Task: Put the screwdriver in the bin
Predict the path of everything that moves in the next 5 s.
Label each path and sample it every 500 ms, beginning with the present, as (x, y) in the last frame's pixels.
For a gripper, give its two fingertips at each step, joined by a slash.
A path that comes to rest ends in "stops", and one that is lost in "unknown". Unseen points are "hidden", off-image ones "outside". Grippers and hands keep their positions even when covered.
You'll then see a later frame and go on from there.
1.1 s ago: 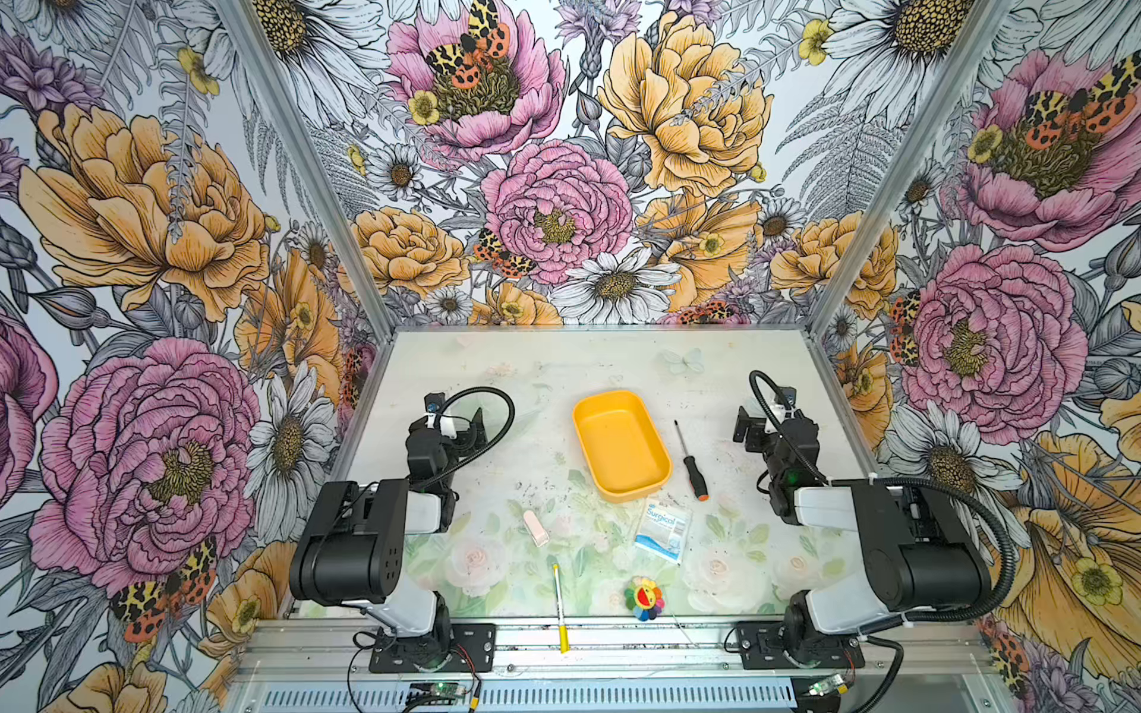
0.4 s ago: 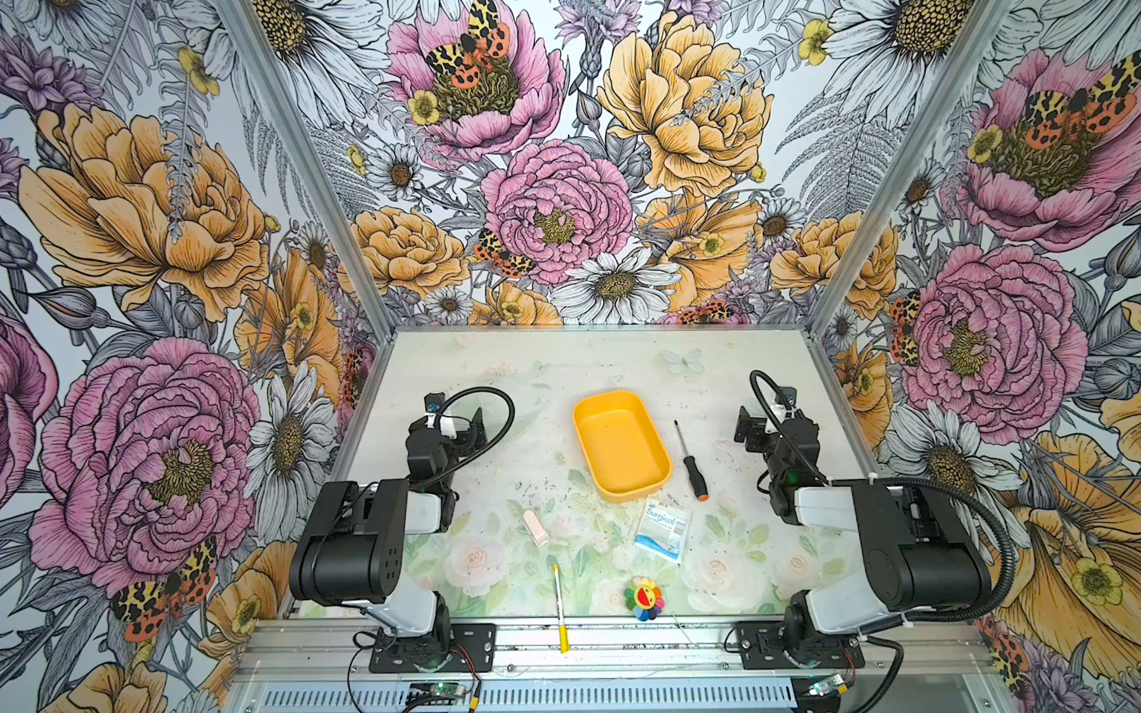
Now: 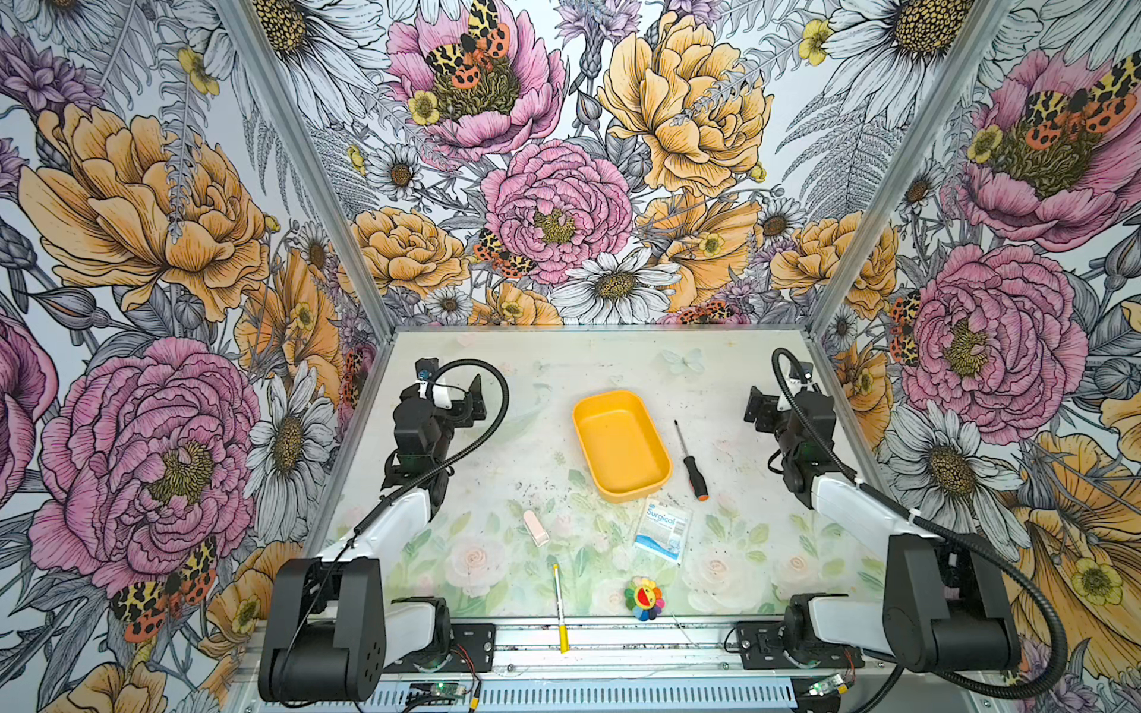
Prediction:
black and orange screwdriver: (690, 463) (690, 463) (690, 463) (690, 463) (690, 461) (684, 429) (679, 396) (662, 385) (629, 430) (624, 452) (626, 455)
left gripper: (449, 380)/(478, 374) (491, 399)/(509, 416) (503, 403)/(517, 424) (507, 403)/(519, 424) stops
right gripper: (752, 387)/(779, 390) (700, 436)/(711, 420) (686, 475)/(688, 450) (687, 482)/(688, 455) (688, 483)/(690, 456) (681, 452)/(685, 430) (675, 421)/(681, 403) (657, 411)/(664, 395) (626, 453)/(634, 437) (621, 473)/(628, 456) (622, 476)/(630, 460)

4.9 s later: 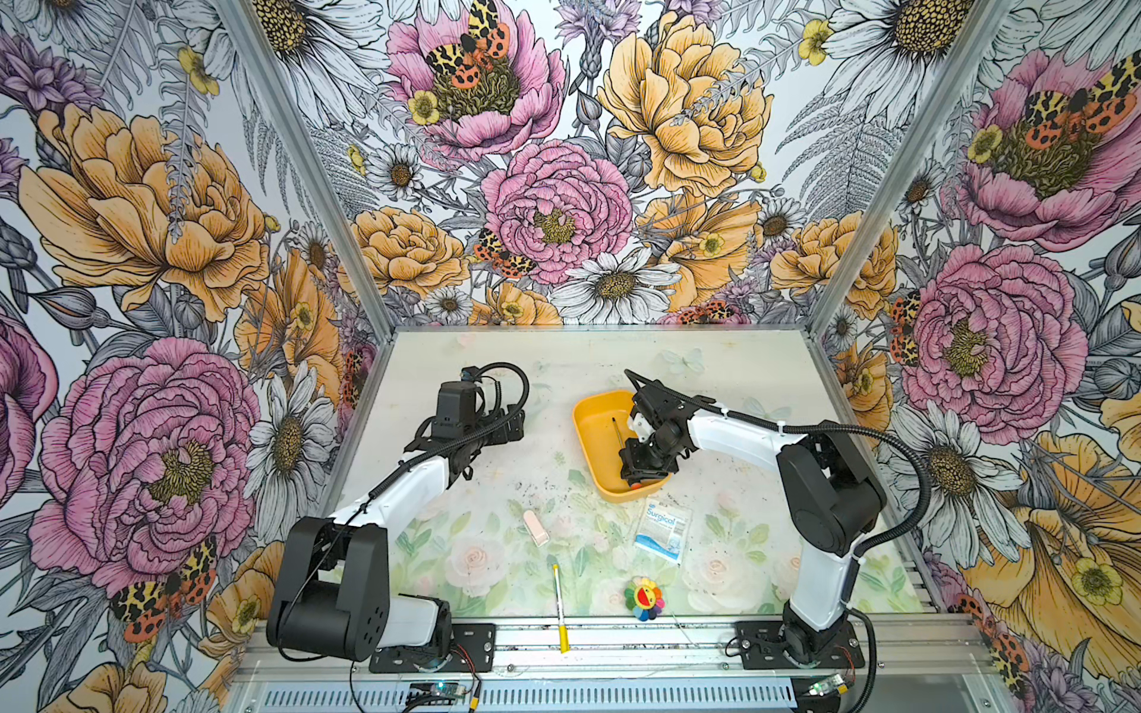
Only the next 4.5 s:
left gripper: (512, 408)/(524, 430) (512, 408)/(524, 430) (512, 408)/(524, 430) (510, 407)/(523, 428) (496, 402)/(512, 419) (460, 406)/(488, 405) (439, 408)/(469, 405) (440, 414)/(471, 412) stops
right gripper: (622, 476)/(629, 460) (622, 476)/(631, 460) (619, 473)/(628, 450) (631, 447)/(638, 423) (685, 416)/(693, 399) (740, 417)/(763, 415) (751, 419)/(776, 417) (752, 422)/(777, 421) (746, 417)/(773, 417) (743, 415)/(772, 415)

